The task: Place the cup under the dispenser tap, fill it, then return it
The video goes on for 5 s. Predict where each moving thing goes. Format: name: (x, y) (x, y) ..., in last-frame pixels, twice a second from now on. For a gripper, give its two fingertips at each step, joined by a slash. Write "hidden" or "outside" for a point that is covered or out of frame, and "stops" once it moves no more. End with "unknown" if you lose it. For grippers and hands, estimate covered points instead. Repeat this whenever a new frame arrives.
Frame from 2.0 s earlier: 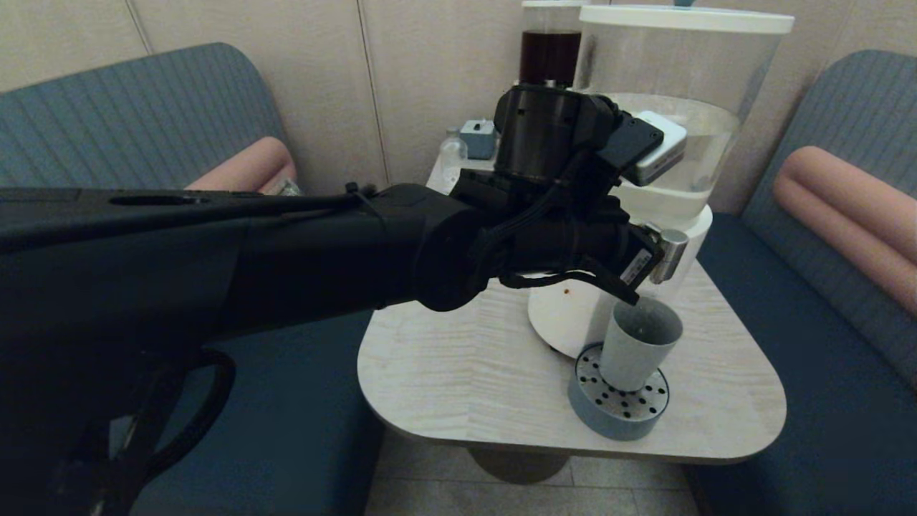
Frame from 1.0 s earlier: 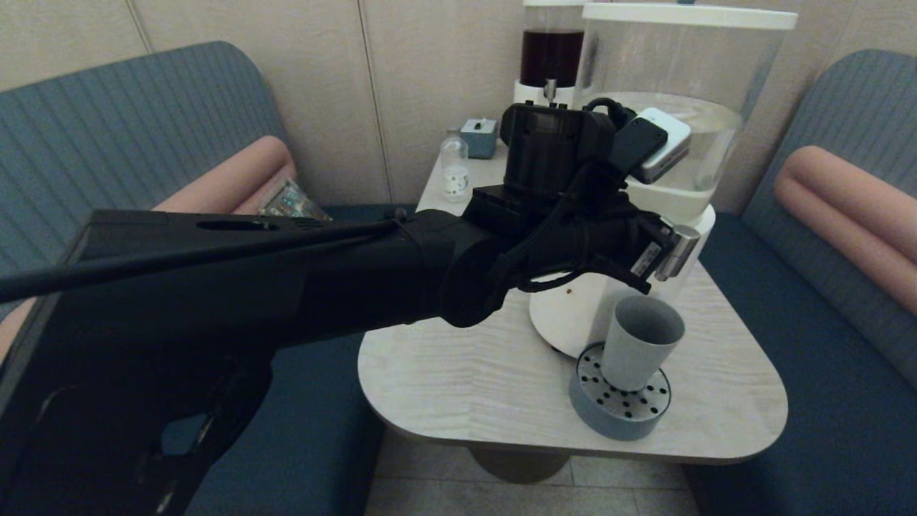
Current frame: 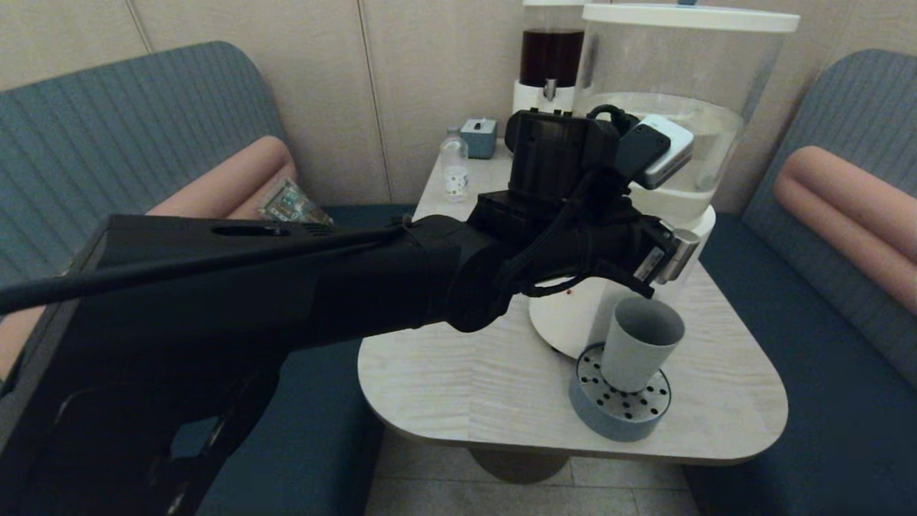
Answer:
black robot gripper: (666, 229)/(679, 245) (599, 196)/(611, 210) (532, 162)/(543, 174) (472, 180)/(482, 191) (472, 343)/(478, 351) (535, 331)/(552, 351) (558, 335)/(602, 382) (584, 327)/(637, 385) (603, 325)/(660, 388) (612, 325)/(670, 387) (617, 321)/(678, 380)

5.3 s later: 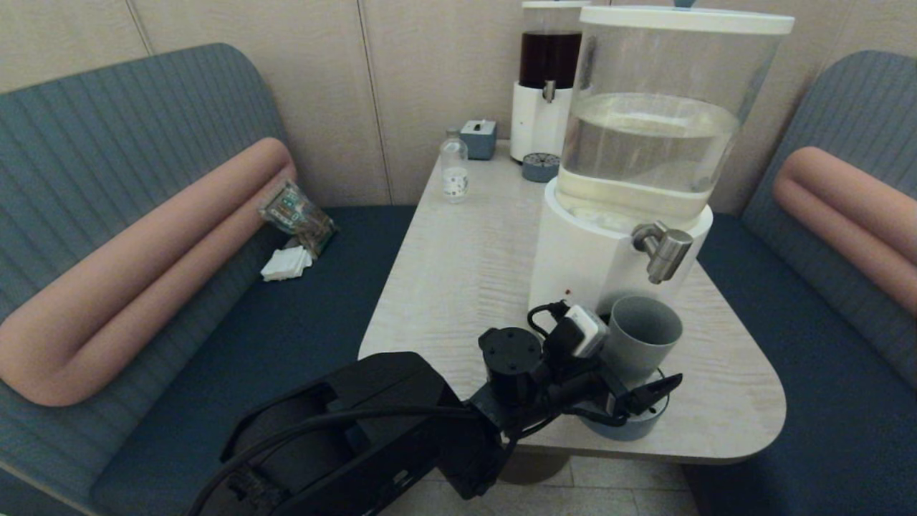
gray cup: (639, 343) (641, 343) (646, 354) (604, 346) (491, 300) (428, 254) (427, 263) (425, 271) stops
black robot gripper: (620, 318)/(682, 377) (622, 323)/(675, 362) (628, 337)/(681, 376) (586, 332)/(643, 370) (475, 288)/(526, 312) (414, 248)/(460, 260) (414, 256)/(456, 267) (413, 264)/(452, 275) (410, 268)/(450, 280) (406, 274)/(448, 291) (401, 285)/(442, 308)

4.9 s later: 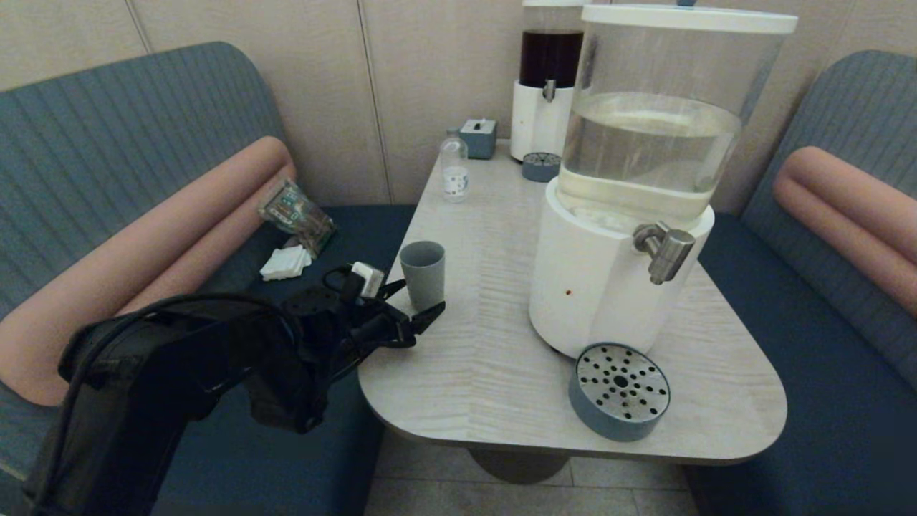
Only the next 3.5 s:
black robot gripper: (405, 281)/(446, 304) (383, 293)/(427, 320) (326, 288)/(372, 315) (198, 260)/(234, 277) (60, 226)/(82, 235) outside outside outside

